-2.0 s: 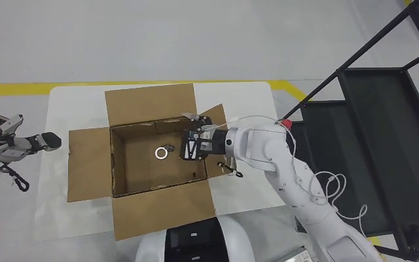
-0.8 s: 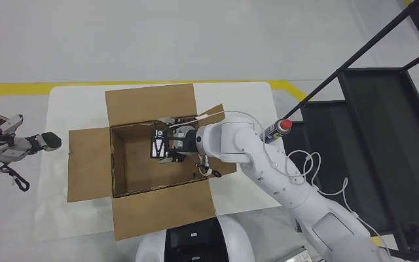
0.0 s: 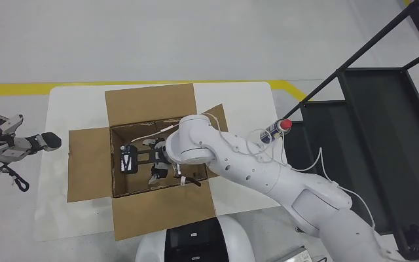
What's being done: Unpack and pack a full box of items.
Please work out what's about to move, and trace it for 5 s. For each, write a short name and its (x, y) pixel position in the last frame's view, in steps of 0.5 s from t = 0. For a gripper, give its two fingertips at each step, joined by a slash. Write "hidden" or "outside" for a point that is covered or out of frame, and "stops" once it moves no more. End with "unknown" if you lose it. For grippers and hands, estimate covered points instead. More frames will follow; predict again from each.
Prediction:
robot's right gripper: (151, 185)/(150, 142) (151, 185)/(150, 141) (155, 185)/(154, 144) (156, 179)/(153, 140) (156, 179)/(153, 140) (156, 180)/(151, 142) (155, 181)/(150, 144) (157, 179)/(153, 143) (152, 171)/(149, 142) (154, 172)/(151, 135) (157, 166)/(155, 137)

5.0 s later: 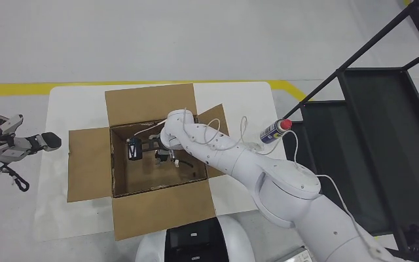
white tape ring: (161, 153) (161, 153) (161, 154) (161, 157) (160, 156) (148, 154) hidden hidden hidden hidden hidden
robot's right gripper: (157, 166)/(155, 137) (159, 157)/(159, 144) (158, 156)/(157, 144) (160, 156)/(160, 146) (160, 154)/(160, 153) (147, 149)/(147, 149) (142, 147)/(142, 146) (152, 155)/(152, 155) (157, 156)/(158, 156) (158, 154)/(158, 154) (215, 130)/(215, 129)

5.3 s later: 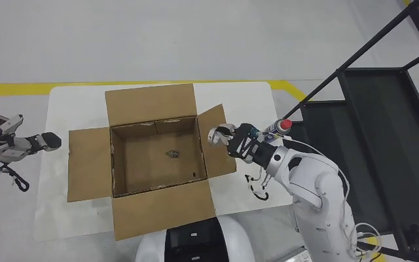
white tape ring: (213, 137) (238, 137) hidden hidden (267, 163) (266, 162) (265, 162) hidden hidden hidden hidden
robot's right gripper: (216, 130)/(216, 130) (234, 129)/(234, 128) (271, 149)/(271, 149) (268, 160)/(269, 159) (268, 159)/(269, 159) (265, 163)/(278, 152) (248, 172)/(269, 143) (234, 166)/(258, 130) (230, 162)/(255, 123) (182, 159)/(196, 114) (175, 160)/(188, 117)

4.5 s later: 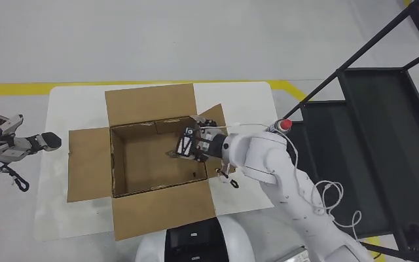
small metal part: (172, 154) hidden hidden hidden hidden hidden hidden hidden hidden hidden (146, 155)
robot's right gripper: (182, 159)/(196, 114) (175, 160)/(188, 117) (173, 169)/(176, 127) (166, 170)/(168, 138) (168, 163)/(171, 145) (171, 159)/(173, 146) (165, 152)/(165, 148) (154, 156)/(155, 151) (153, 160)/(154, 154) stops

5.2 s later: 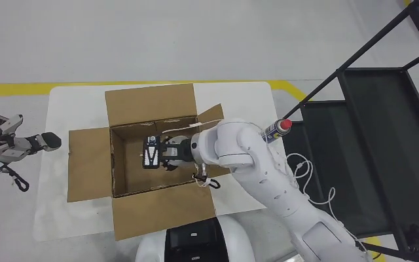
small metal part: (146, 155) (219, 148) (243, 151) (256, 169) (259, 179) (261, 179) (261, 177) (261, 176) (261, 176) (262, 174) (267, 162)
robot's right gripper: (150, 159)/(151, 153) (229, 152)/(231, 147) (236, 151)/(238, 146) (258, 167)/(260, 163) (255, 183)/(257, 179) (259, 178)/(261, 175) (252, 186)/(268, 165) (264, 192)/(281, 167) (248, 192)/(268, 170) (252, 183)/(266, 171) (262, 175)/(264, 174)

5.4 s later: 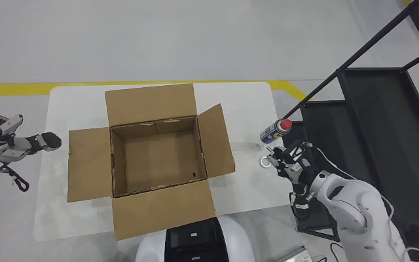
small metal part: (272, 152) (220, 134) hidden (158, 155) (148, 163) (137, 172) (133, 175) stops
robot's right gripper: (268, 155)/(270, 153) (218, 137)/(220, 134) (174, 153)/(175, 150) (165, 168)/(176, 133) (228, 167)/(249, 125) (255, 179)/(278, 152) (264, 168)/(279, 159) (264, 164)/(277, 158) (263, 163)/(276, 158) (264, 160)/(271, 157) (266, 156)/(266, 156)

